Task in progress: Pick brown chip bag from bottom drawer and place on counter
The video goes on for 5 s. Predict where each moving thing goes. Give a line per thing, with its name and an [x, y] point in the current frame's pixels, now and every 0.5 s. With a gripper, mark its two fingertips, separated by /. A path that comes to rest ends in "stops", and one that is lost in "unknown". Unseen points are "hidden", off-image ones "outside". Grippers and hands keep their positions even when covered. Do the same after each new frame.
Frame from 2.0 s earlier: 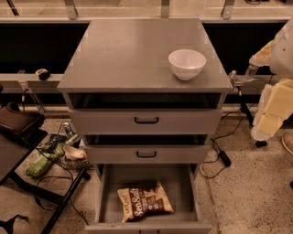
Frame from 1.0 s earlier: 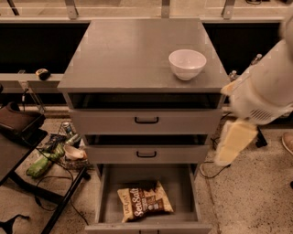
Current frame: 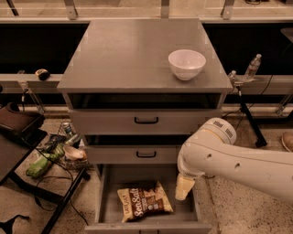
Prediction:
robot gripper with yellow fingers: [180, 198]/[182, 155] [173, 201]/[177, 158] [166, 204]/[172, 161] [163, 205]/[169, 166] [157, 211]/[163, 176] [151, 215]/[157, 184] [149, 211]/[154, 186] [150, 208]/[154, 188] [150, 207]/[153, 190] [150, 199]/[152, 186] [149, 200]/[150, 188]

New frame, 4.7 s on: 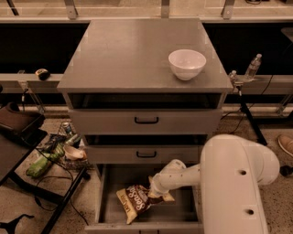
brown chip bag: [143, 198] [141, 206] [141, 216] [144, 213] [153, 182] [153, 180] [137, 162] [110, 128] [90, 84] [90, 50] [95, 27]
robot gripper with yellow fingers: [150, 196]/[152, 183] [148, 202]/[150, 190] [146, 213]/[149, 202] [150, 212]/[152, 201] [160, 182]/[162, 172] [160, 180]/[162, 170] [143, 162]/[145, 151] [115, 127]/[118, 117] [95, 79]/[98, 69] [93, 44]/[97, 36] [96, 21]/[101, 16]

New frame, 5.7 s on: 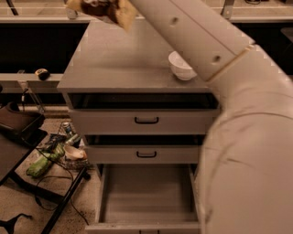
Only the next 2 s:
brown chip bag: [104, 5] [121, 7] [125, 9] [132, 57] [132, 58]
robot gripper with yellow fingers: [104, 0]/[110, 0] [125, 1]/[129, 0] [130, 3]/[137, 0] [119, 4]/[156, 0] [112, 3]/[158, 0]

